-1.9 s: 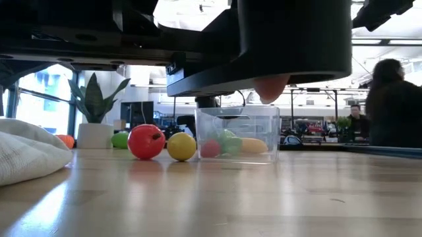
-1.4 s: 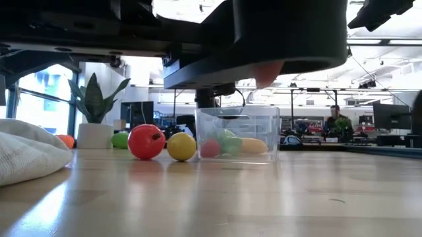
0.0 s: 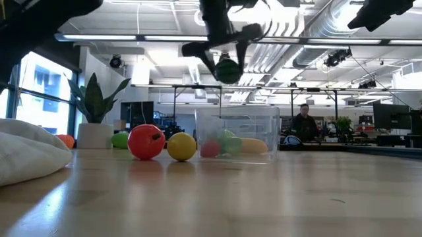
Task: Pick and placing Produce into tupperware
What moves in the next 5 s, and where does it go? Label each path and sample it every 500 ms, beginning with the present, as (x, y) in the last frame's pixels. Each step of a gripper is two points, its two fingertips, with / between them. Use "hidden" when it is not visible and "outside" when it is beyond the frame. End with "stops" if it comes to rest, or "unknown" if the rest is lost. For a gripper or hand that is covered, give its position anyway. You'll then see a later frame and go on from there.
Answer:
green striped toy watermelon: (228, 72) (248, 63) (259, 93) (258, 116) (255, 128) (252, 132) (252, 137) (250, 139) (249, 139) (248, 137) (250, 135)
green toy vegetable: (229, 143) (229, 143) (229, 143) (228, 143) (226, 143) (223, 142) (219, 142) (219, 142) (218, 142) (217, 139) (219, 136)
orange-yellow oblong toy vegetable: (251, 146) (251, 146) (251, 146) (251, 146) (250, 146) (249, 147) (244, 149) (243, 149) (242, 148) (240, 147) (239, 145)
robot's left gripper: (219, 80)/(241, 74) (237, 71)/(263, 62) (247, 107)/(276, 100) (243, 129)/(273, 126) (241, 136)/(271, 133) (240, 139)/(270, 137) (238, 148)/(268, 147) (238, 147)/(267, 146) (235, 147)/(271, 146) (235, 142)/(273, 140) (235, 138)/(271, 137)

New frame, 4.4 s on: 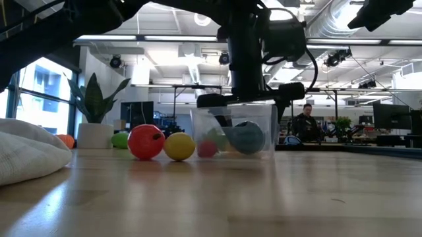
green striped toy watermelon: (247, 138) (249, 135) (253, 136) (255, 139) stops
clear plastic container: (233, 132) (235, 130) (238, 130) (239, 134) (239, 134) (239, 135) (239, 135) (239, 135) (239, 135) (240, 135) (244, 135)
small red toy strawberry: (207, 148) (211, 147) (213, 148) (213, 148) (213, 148) (213, 148) (213, 148) (213, 148) (213, 148) (213, 148) (217, 149)
green toy vegetable: (216, 140) (218, 136) (221, 137) (223, 138) (225, 140) (227, 142) (228, 143) stops
robot's left gripper: (234, 144)/(273, 143) (235, 138)/(271, 137) (240, 138)/(276, 136) (242, 138)/(271, 137) (244, 137)/(271, 136) (244, 138)/(271, 137) (244, 137)/(270, 136) (244, 136)/(269, 136) (245, 136)/(270, 136) (243, 135)/(272, 136) (242, 134)/(277, 134)

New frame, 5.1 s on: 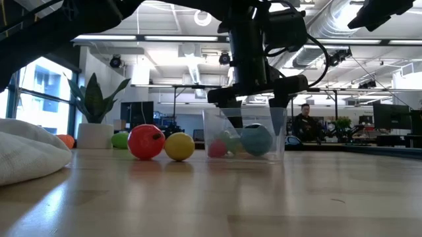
robot's left gripper: (243, 134)/(277, 135) (241, 126)/(274, 126) (251, 105)/(266, 107) (238, 88)/(239, 89) (211, 61)/(208, 59) (204, 43)/(202, 41) (159, 30)/(152, 28) (149, 74)/(140, 74) (166, 74)/(157, 74) stops

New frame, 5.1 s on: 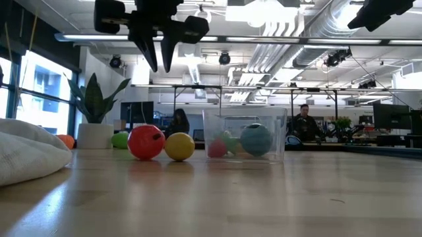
robot's left gripper: (166, 72)/(156, 72) (161, 84)/(151, 84) (163, 90)/(135, 88) (157, 113)/(127, 113) (167, 120)/(130, 123) (170, 125)/(130, 128) (166, 131)/(125, 132) (165, 138)/(124, 140) (166, 141)/(125, 144) (167, 147)/(125, 150) (162, 148)/(127, 150)

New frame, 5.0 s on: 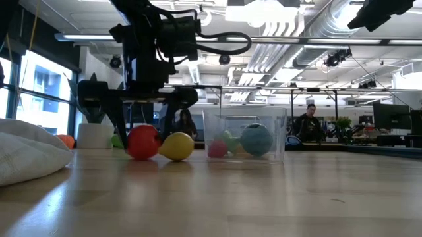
red toy pomegranate: (143, 142) (142, 142) (140, 142) (167, 105) (207, 77) (222, 85) (231, 102) (239, 118) (237, 125) (238, 126) (242, 137)
robot's left gripper: (162, 148)/(127, 150) (161, 148)/(125, 150) (159, 148)/(124, 150) (180, 113)/(150, 116) (225, 69)/(199, 76) (258, 82)/(231, 90) (260, 110)/(232, 117) (257, 120)/(228, 126) (254, 127)/(225, 132) (256, 127)/(228, 132) (259, 126)/(228, 132)

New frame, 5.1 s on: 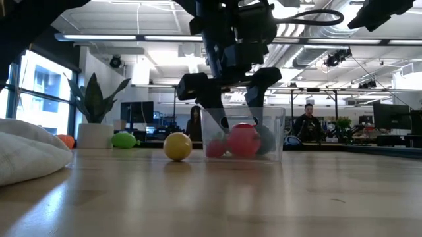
robot's left gripper: (259, 126)/(228, 133) (257, 102)/(230, 109) (215, 81)/(186, 75) (193, 83)/(162, 73) (186, 105)/(158, 103) (183, 125)/(152, 125) (187, 132)/(154, 134) (191, 133)/(158, 135) (192, 139)/(159, 143) (195, 142)/(162, 146) (195, 147)/(162, 152)

